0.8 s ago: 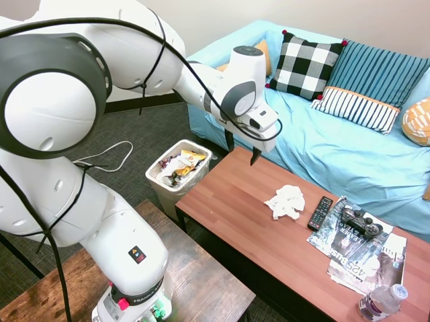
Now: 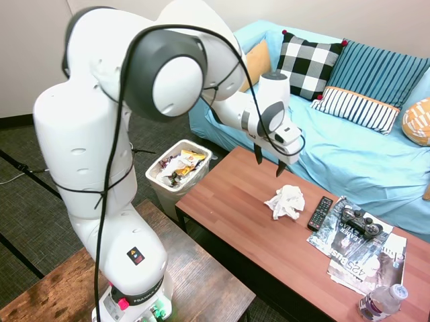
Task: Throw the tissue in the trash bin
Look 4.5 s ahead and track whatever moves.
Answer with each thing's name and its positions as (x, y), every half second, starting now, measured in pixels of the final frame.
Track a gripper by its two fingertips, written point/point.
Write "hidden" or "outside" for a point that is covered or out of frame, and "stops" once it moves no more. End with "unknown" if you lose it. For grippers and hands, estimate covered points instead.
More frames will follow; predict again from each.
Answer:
crumpled white tissue: (286, 202) (286, 202) (286, 202) (285, 202) (285, 204) (283, 199) (260, 181) (206, 159) (179, 160) (178, 162)
robot gripper: (259, 164)/(277, 177) (269, 181)/(286, 194) (277, 194)/(293, 207) (279, 197)/(293, 206) (283, 197)/(289, 202) (282, 192)/(285, 195) (258, 173)/(261, 176) (202, 152)/(205, 154) (174, 153)/(178, 155) (175, 155)/(180, 156)

